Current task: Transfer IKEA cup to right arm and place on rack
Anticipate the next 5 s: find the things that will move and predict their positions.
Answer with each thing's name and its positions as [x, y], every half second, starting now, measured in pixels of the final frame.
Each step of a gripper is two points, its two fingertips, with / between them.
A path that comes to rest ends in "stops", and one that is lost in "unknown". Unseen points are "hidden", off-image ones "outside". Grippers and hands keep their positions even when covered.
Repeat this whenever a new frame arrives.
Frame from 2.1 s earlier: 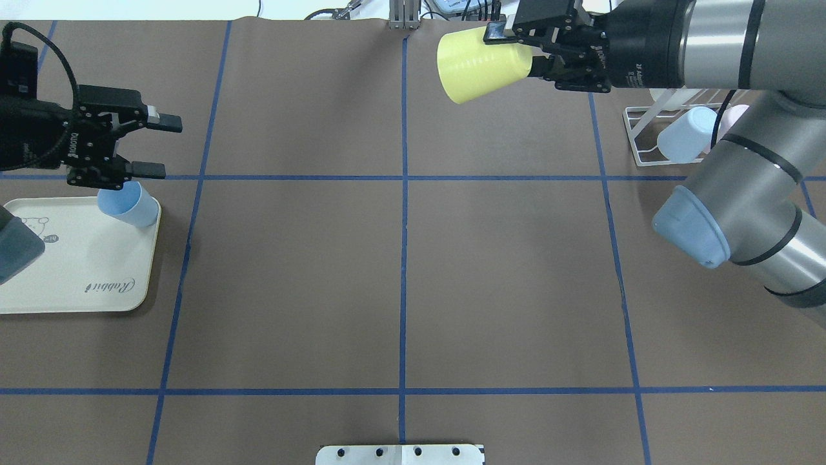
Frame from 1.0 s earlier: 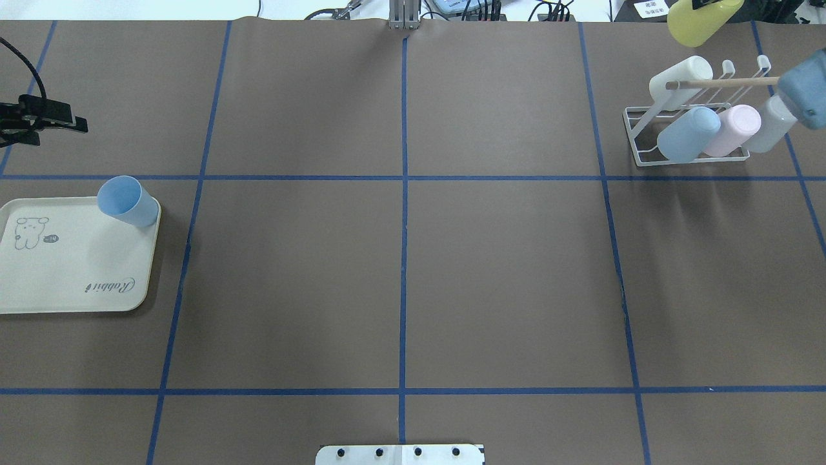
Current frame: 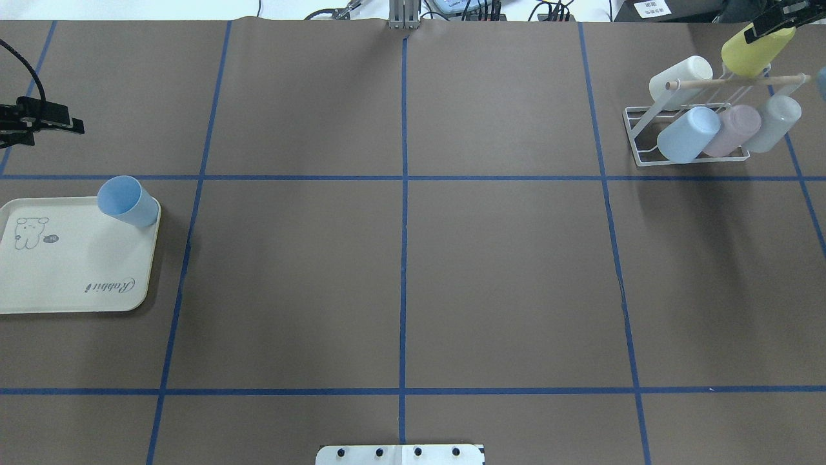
yellow cup: [756, 46] [749, 53] [741, 59] [734, 65] [716, 79] stops
light blue cup: [128, 201] [128, 201] [128, 201] [128, 201] [128, 201] [128, 201] [128, 201] [128, 201] [123, 197] [129, 173] [159, 141]
robot's left gripper: [34, 138]/[80, 128] [29, 142]/[75, 132] [27, 144]/[74, 134] [25, 150]/[72, 140] [20, 160]/[67, 149] [30, 180]/[77, 170] [69, 209]/[110, 202] [92, 211]/[119, 207] [105, 205]/[106, 205] [98, 182]/[100, 182] [136, 155]/[137, 154]
robot's right gripper: [748, 38]/[780, 28] [745, 43]/[777, 34] [740, 48]/[771, 39] [730, 60]/[762, 51] [724, 61]/[767, 48] [716, 49]/[760, 37] [712, 39]/[754, 29] [716, 44]/[758, 36] [720, 50]/[761, 43] [674, 38]/[716, 38] [581, 56]/[626, 71]

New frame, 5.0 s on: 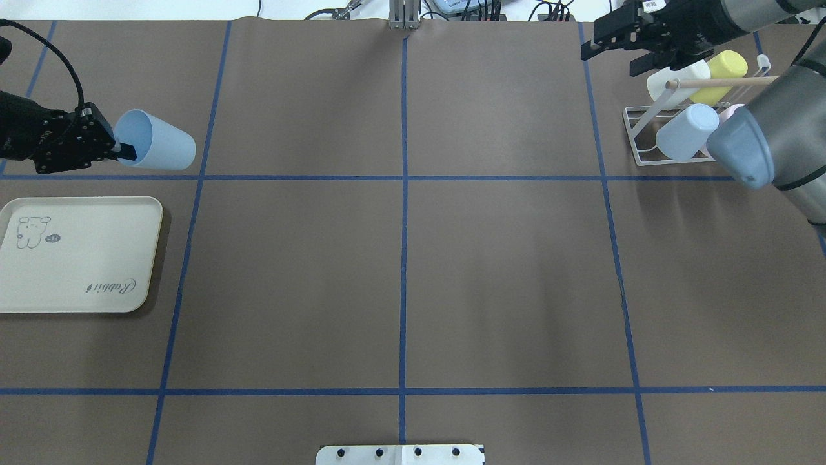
light blue cup: [155, 141] [204, 142] [243, 147] [261, 151] [280, 153] [302, 157] [321, 162] [327, 165] [331, 158] [361, 126] [446, 72]
robot's left gripper: [132, 156]/[133, 155] [183, 154]/[184, 153] [225, 172]/[226, 170] [249, 183]/[248, 181] [275, 190]/[275, 187] [296, 197]/[295, 195] [315, 202]/[314, 199] [323, 207]/[322, 204] [323, 213]/[313, 179] [254, 221]/[226, 148] [181, 186]/[189, 144]
robot's right gripper: [588, 54]/[632, 67] [520, 70]/[559, 99] [460, 98]/[488, 139] [413, 110]/[429, 163] [364, 118]/[382, 176] [347, 123]/[366, 182] [344, 120]/[364, 179] [339, 122]/[356, 173] [337, 124]/[352, 167] [367, 83]/[380, 128] [451, 34]/[472, 65]

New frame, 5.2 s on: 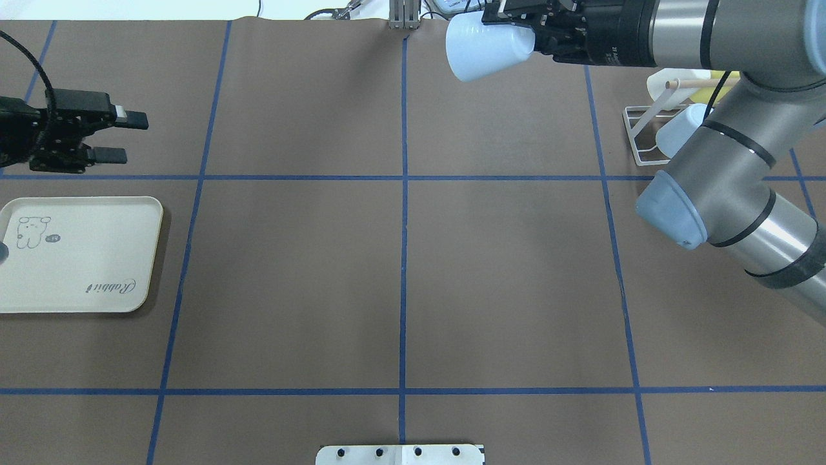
light blue cup: [488, 45] [578, 9] [661, 1] [736, 5] [770, 27] [788, 42] [784, 49] [776, 56] [764, 64] [752, 72] [751, 72]
robot's left gripper: [127, 154]/[147, 123] [13, 109]/[57, 108] outside/[7, 137] outside outside outside outside outside outside outside outside
robot's right gripper: [486, 16]/[512, 40] outside outside outside [767, 11]/[801, 6] [774, 31]/[807, 27] [769, 38]/[802, 34] [763, 46]/[796, 42] [752, 48]/[799, 40] [775, 63]/[822, 56] outside

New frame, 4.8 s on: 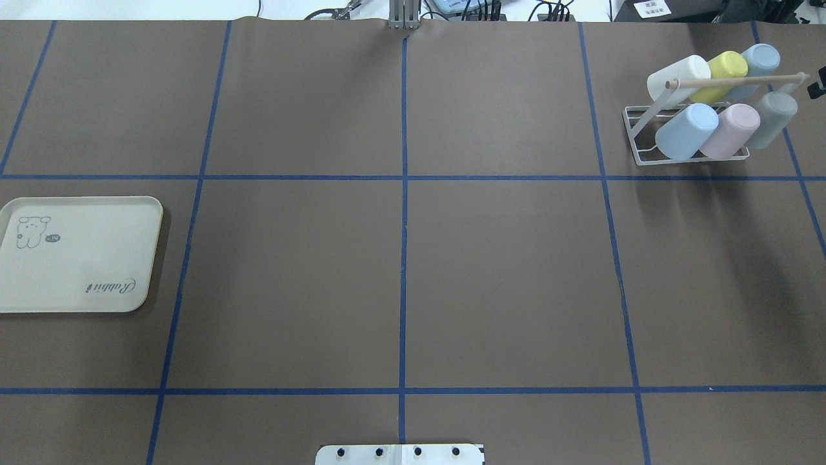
robot's right gripper: [812, 95]/outside outside outside outside outside outside outside outside outside outside outside

